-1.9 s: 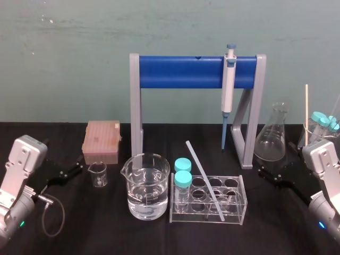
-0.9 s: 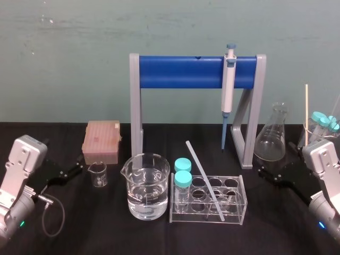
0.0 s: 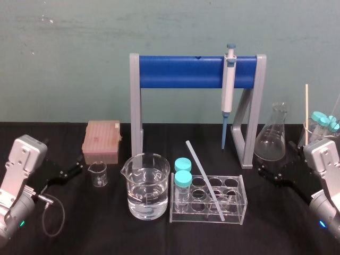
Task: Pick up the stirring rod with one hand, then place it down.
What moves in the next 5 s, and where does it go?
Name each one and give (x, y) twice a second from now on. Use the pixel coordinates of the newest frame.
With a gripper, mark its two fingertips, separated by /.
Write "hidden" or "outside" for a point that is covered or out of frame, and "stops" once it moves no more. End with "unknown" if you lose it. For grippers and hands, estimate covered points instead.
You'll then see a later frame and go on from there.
translucent white stirring rod: (205, 181) (205, 181) (205, 181) (205, 181) (205, 181) (205, 181) (205, 181) (209, 175) (223, 148) (237, 122) (254, 101)
robot's right gripper: (258, 158)/(287, 143) (228, 152)/(253, 136) (193, 162)/(215, 144) (178, 160)/(199, 143) (173, 160)/(193, 143) (175, 158)/(191, 144) (181, 154)/(188, 148) (185, 152)/(187, 151) (193, 137)/(195, 136) (223, 96)/(225, 95) (250, 61)/(253, 60)

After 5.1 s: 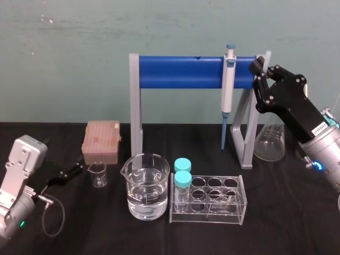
translucent white stirring rod: (258, 97) (258, 99) (257, 103) (256, 104) (255, 105) (253, 108) (245, 119) (237, 130) (228, 141) (219, 152) (214, 161)
robot's right gripper: (252, 61)/(255, 59) (253, 64)/(256, 63) (250, 67)/(253, 66) (248, 69)/(251, 68) (249, 70)/(252, 69) (248, 71)/(251, 70) (248, 72)/(251, 70) (230, 95)/(232, 94) (219, 119)/(221, 117) (209, 121)/(211, 119) (202, 132)/(204, 130)

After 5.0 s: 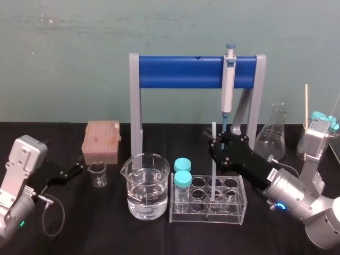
translucent white stirring rod: (214, 161) (211, 172) (212, 174) (211, 177) (208, 180) stops
robot's right gripper: (202, 132)/(204, 130) (199, 142)/(201, 140) (198, 148)/(200, 146) (199, 147)/(201, 146) (193, 150)/(202, 141) (188, 155)/(206, 137) (204, 171)/(224, 150) (266, 153)/(295, 143) (272, 153)/(302, 145) stops

